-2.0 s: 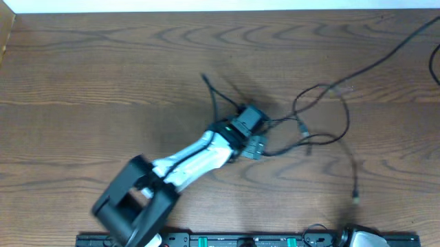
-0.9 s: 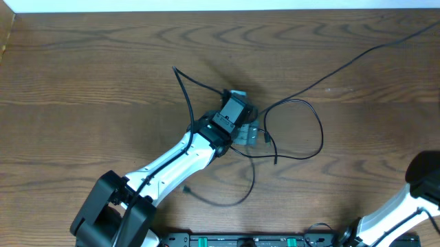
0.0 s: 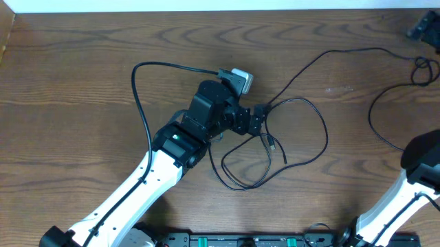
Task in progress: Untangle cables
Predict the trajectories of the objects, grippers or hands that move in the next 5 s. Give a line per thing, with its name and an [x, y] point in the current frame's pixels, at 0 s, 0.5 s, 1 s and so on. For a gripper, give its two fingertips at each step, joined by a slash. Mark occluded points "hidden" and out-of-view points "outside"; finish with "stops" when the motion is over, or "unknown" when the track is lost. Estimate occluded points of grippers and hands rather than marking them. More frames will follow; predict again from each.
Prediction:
short black cable: [277, 142] [277, 142] [277, 142] [277, 142] [277, 142] [277, 142] [277, 142] [277, 142] [277, 142] [277, 142] [283, 130]
long black cable: [340, 106] [340, 106] [340, 106] [336, 102] [325, 92] [330, 89] [330, 89] [330, 89] [330, 89] [331, 89] [350, 61]
robot's left gripper: [238, 92]/[270, 107] [230, 99]/[262, 112] [229, 98]/[261, 111] [226, 97]/[258, 109] [225, 97]/[258, 109] [184, 106]/[219, 105] [145, 113]/[178, 100] [136, 119]/[169, 104] stops
robot's right gripper: [411, 32]/outside [376, 74]/[403, 90] [374, 88]/[388, 97] [390, 67]/[390, 67] [429, 30]/outside [327, 55]/[345, 64] [260, 100]/[275, 99] [256, 131]/[271, 127] [258, 136]/[259, 135] [262, 140]/[262, 140] [299, 47]/[299, 47]

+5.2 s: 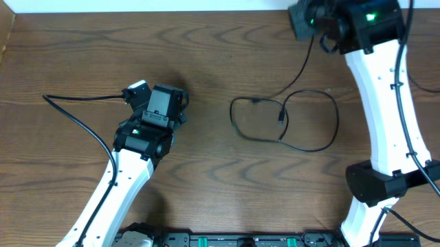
long black cable: [363, 49] [369, 47] [387, 41] [395, 44] [391, 51] [384, 57] [391, 55] [400, 51] [409, 47] [410, 51] [410, 51]
robot's right gripper: [305, 9]/[305, 9] outside outside outside [413, 48]/outside [355, 58]/[359, 59] [308, 65]/[308, 65] [313, 75]/[313, 75] [375, 60]/[375, 60] [439, 67]/outside [435, 5]/outside

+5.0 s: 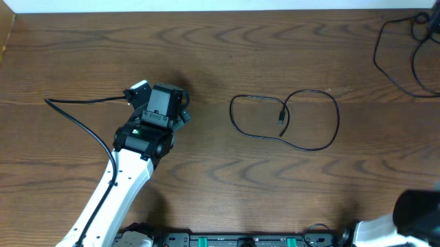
short black cable: [288, 119] [288, 119] [288, 119] [288, 119] [288, 119] [287, 119] [297, 102] [314, 74] [314, 62] [312, 62] [311, 60]
robot's right gripper: [439, 3]/outside [356, 57]/[370, 62] [294, 107]/[323, 111] [273, 120]/[303, 123] [272, 110]/[299, 113] [272, 106]/[289, 107] [280, 100]/[280, 100] [319, 50]/[319, 50] [324, 23]/[324, 23] [272, 73]/[295, 66] [248, 75]/[269, 64]

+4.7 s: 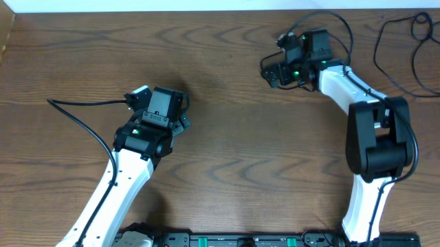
short black cable: [310, 62] [311, 58] [315, 52] [331, 39] [331, 39] [329, 38] [322, 31] [319, 28] stops
robot's right gripper: [262, 72]/[286, 62] [248, 84]/[252, 82] [287, 77]/[287, 77] [297, 63]/[297, 63] [338, 68]/[338, 68] [349, 59]/[349, 59] [333, 43]/[333, 43] [357, 4]/[367, 4] [406, 8]/[428, 7] outside outside

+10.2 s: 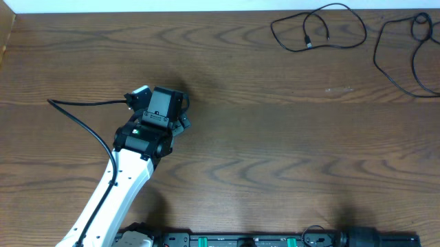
robot's right gripper: outside outside [410, 194]/outside [407, 192]/outside [396, 179]/outside [373, 147]/[436, 147] [362, 139]/[419, 137] [362, 139]/[418, 138] [357, 138]/[410, 136] [356, 138]/[409, 136] [349, 135]/[396, 134]

